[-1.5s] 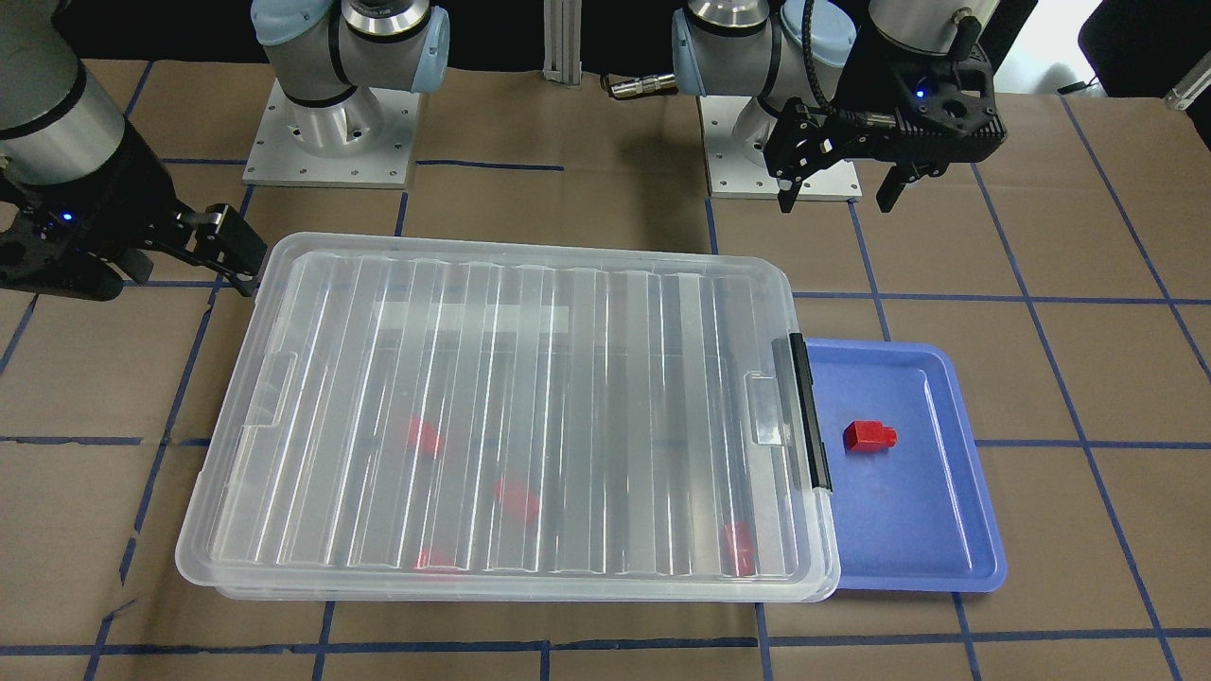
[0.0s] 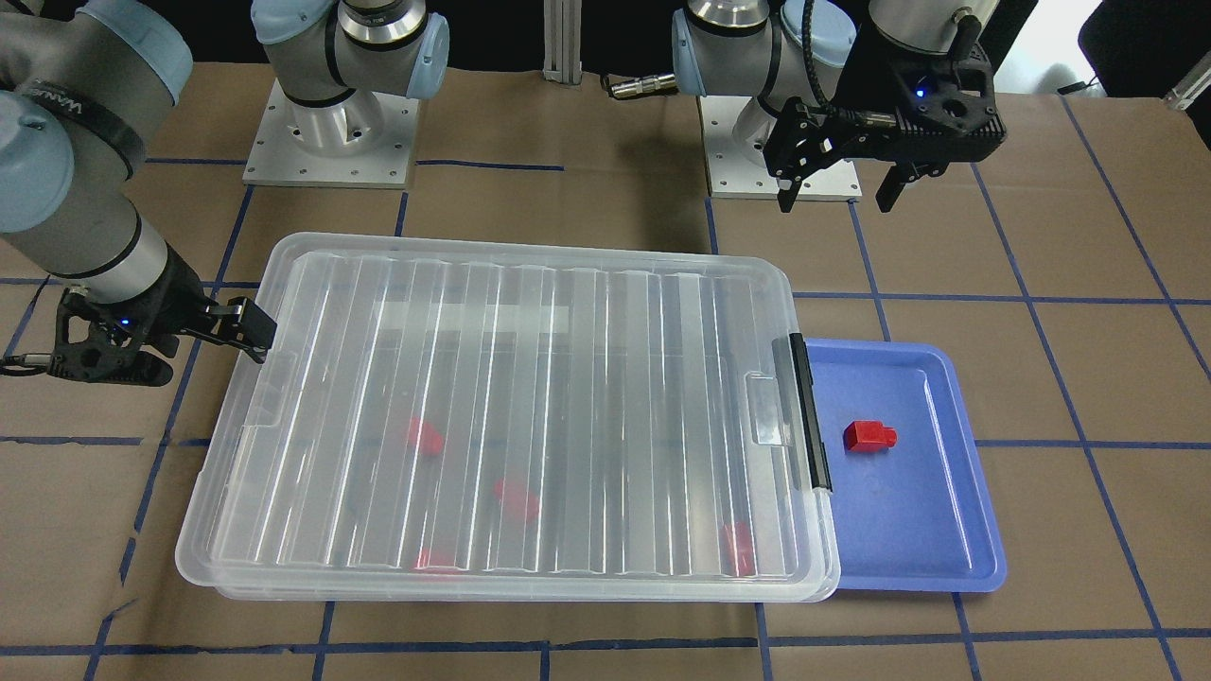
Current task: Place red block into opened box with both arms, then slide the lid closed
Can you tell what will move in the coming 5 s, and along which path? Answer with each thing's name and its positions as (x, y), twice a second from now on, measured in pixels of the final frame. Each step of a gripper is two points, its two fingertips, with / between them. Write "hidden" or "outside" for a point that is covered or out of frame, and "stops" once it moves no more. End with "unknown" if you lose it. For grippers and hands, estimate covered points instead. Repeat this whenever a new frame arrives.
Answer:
clear plastic box lid: (515, 412) (474, 412) (431, 411) (384, 409) (348, 405) (320, 403) (310, 405) stops
red block: (870, 437) (870, 437) (870, 437) (870, 437) (870, 437) (870, 437) (870, 437) (870, 437) (870, 437) (875, 427) (887, 398)
robot's left gripper: (876, 208)/(785, 207) (876, 208)/(786, 207) (875, 208)/(785, 207) (882, 214)/(789, 205) (918, 260)/(833, 219) (949, 361)/(890, 295) (930, 433)/(901, 359) (910, 460)/(892, 390) (890, 467)/(874, 403) (870, 466)/(858, 415) (871, 445)/(865, 421)
robot's right gripper: (259, 355)/(177, 349) (225, 361)/(139, 360) (181, 360)/(94, 356) (142, 357)/(56, 350) (108, 349)/(22, 341) (75, 339)/outside (51, 322)/outside (98, 258)/(4, 238) (236, 218)/(141, 197) (331, 205)/(236, 185) (343, 232)/(247, 215)

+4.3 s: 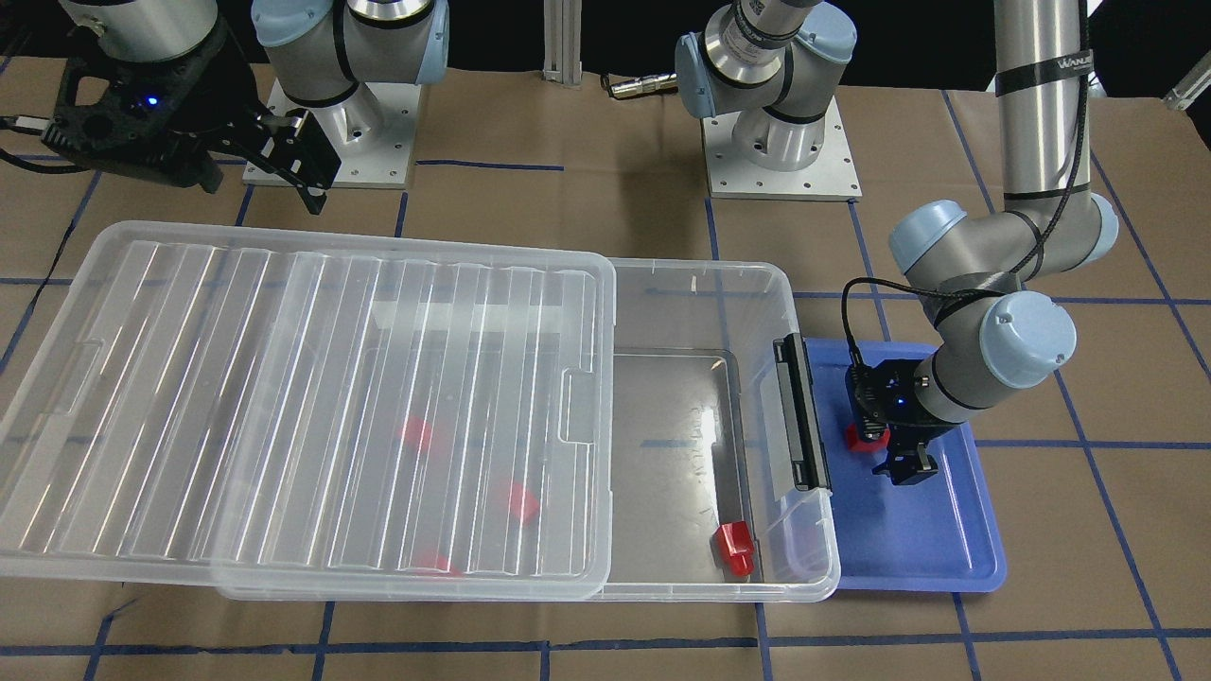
red block: (870, 437) (883, 408) (895, 379) (840, 376) (752, 386) (711, 406) (693, 430) (681, 446) stops
robot's left gripper: (876, 469)/(861, 411) (867, 454)/(860, 423) (891, 411)/(884, 385) (854, 369)/(846, 341) (749, 389)/(743, 361) (692, 447)/(689, 420) (675, 461)/(673, 436) (682, 468)/(678, 408) (711, 407)/(701, 332) (747, 312)/(715, 236) (806, 267)/(724, 222)
robot's right gripper: (313, 206)/(218, 187) (342, 220)/(247, 203) (343, 243)/(247, 226) (343, 245)/(248, 228) (342, 245)/(247, 229) (342, 246)/(246, 229) (341, 246)/(246, 229) (341, 246)/(246, 229) (329, 246)/(233, 229) (205, 244)/(104, 228) (31, 242)/outside

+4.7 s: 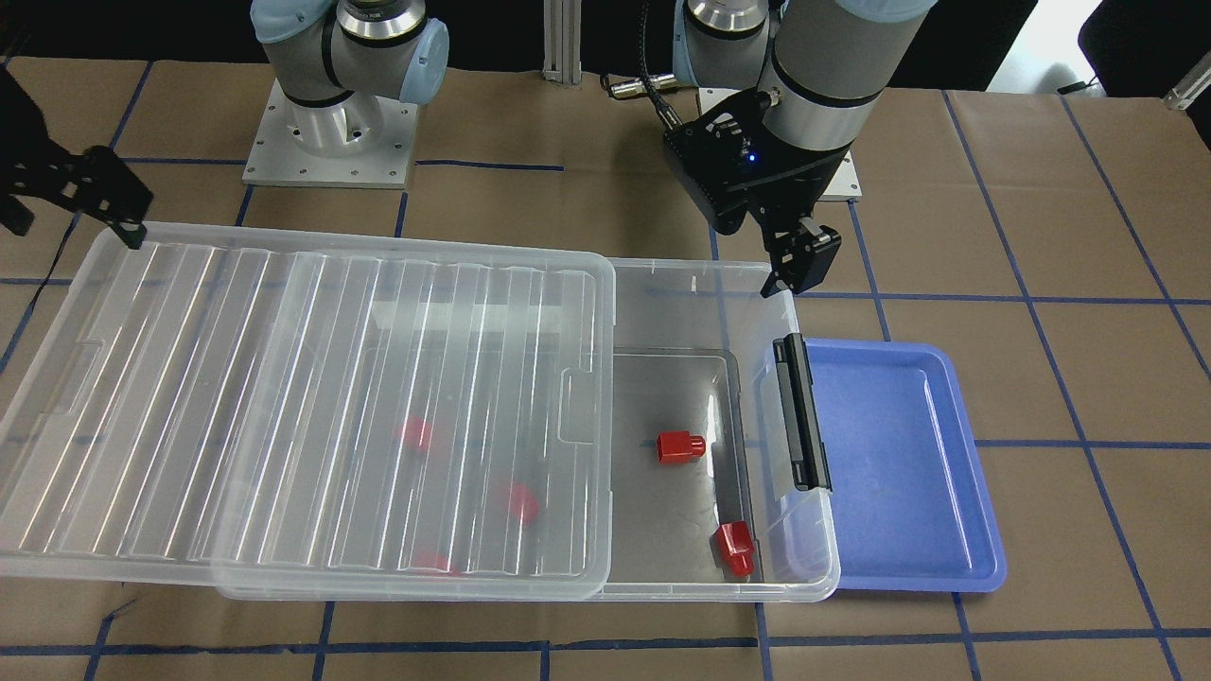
clear plastic box lid: (310, 405) (310, 405) (310, 405) (310, 405) (310, 405) (335, 409) (360, 412) (399, 414) (430, 414) (455, 413) (475, 412)
robot's left gripper: (766, 292)/(717, 223) (820, 259)/(728, 229) (836, 246)/(740, 243) (836, 244)/(741, 242) (836, 244)/(741, 242) (837, 243)/(742, 241) (839, 243)/(743, 241) stops
robot's right gripper: (138, 240)/(33, 227) outside outside (18, 305)/outside (55, 310)/outside (76, 316)/(3, 300) (100, 323)/(25, 309) (138, 329)/(64, 312) (176, 322)/(104, 303) (202, 323)/(133, 302) (223, 326)/(154, 304)

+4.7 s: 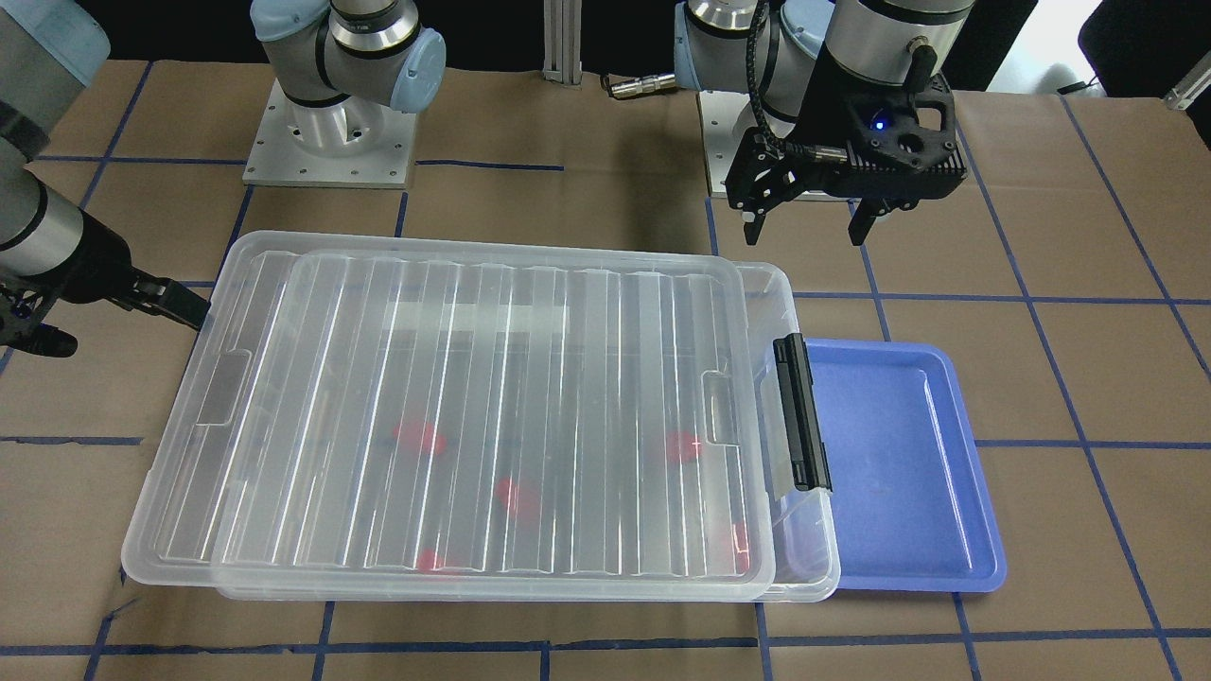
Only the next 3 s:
clear plastic box lid: (464, 412) (481, 412) (498, 412) (509, 412) stops
robot's right gripper: (205, 324)/(137, 303) (232, 326)/(164, 305) (234, 328)/(164, 306) (205, 313)/(122, 291) (283, 254)/(188, 234) (331, 230)/(235, 216) (335, 230)/(238, 218)

